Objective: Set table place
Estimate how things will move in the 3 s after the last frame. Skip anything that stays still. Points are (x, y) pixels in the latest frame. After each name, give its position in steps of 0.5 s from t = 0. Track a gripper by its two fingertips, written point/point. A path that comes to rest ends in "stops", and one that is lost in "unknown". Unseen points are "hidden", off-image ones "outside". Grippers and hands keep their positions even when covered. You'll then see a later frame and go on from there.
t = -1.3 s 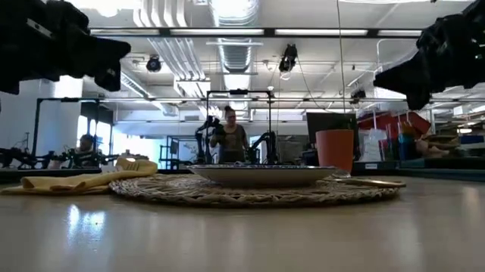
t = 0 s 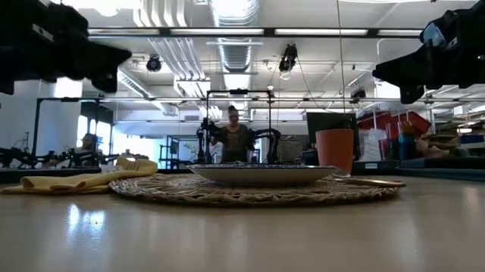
left gripper: (131, 53)/(130, 56) (126, 110)/(124, 113) (120, 87)/(119, 90) (121, 84)/(120, 87) (122, 80)/(121, 84) (123, 80)/(122, 84) (124, 88)/(123, 91)

